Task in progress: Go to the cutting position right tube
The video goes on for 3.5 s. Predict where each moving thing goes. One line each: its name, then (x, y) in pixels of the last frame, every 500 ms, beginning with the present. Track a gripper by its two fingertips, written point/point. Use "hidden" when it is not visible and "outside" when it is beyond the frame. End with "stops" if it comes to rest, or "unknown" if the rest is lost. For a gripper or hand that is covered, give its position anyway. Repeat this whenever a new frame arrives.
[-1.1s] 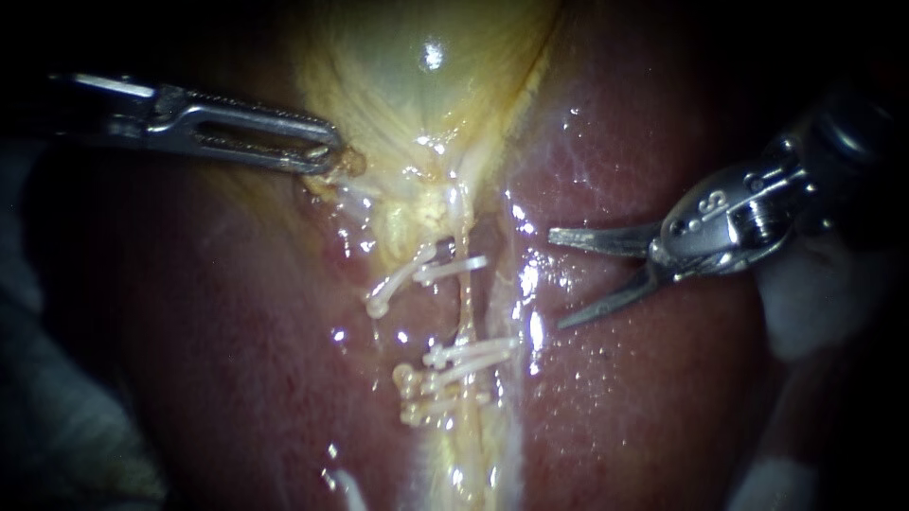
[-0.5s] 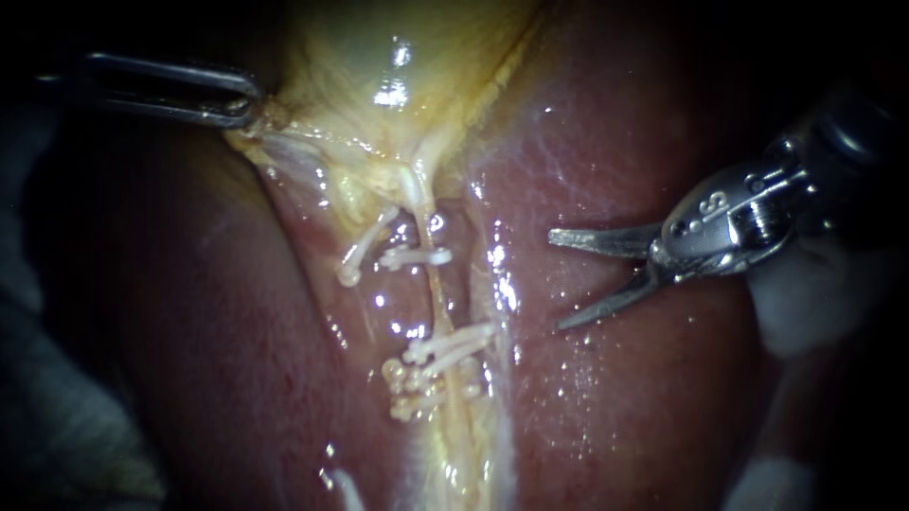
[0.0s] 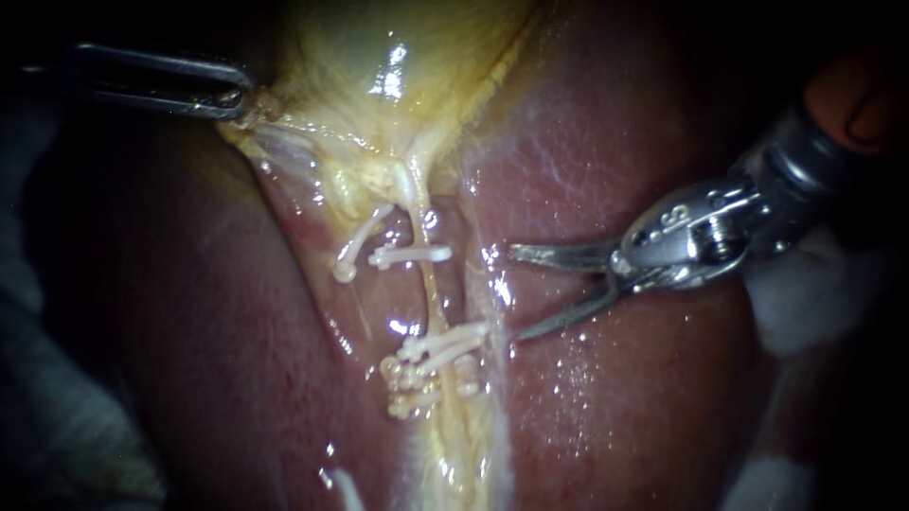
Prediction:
right gripper: (507, 253)/(516, 339) (471, 263)/(474, 341) (435, 273)/(431, 343) (403, 284)/(401, 349) (378, 297)/(386, 361) (352, 309)/(372, 374) (339, 311)/(364, 377) (335, 308)/(361, 375)

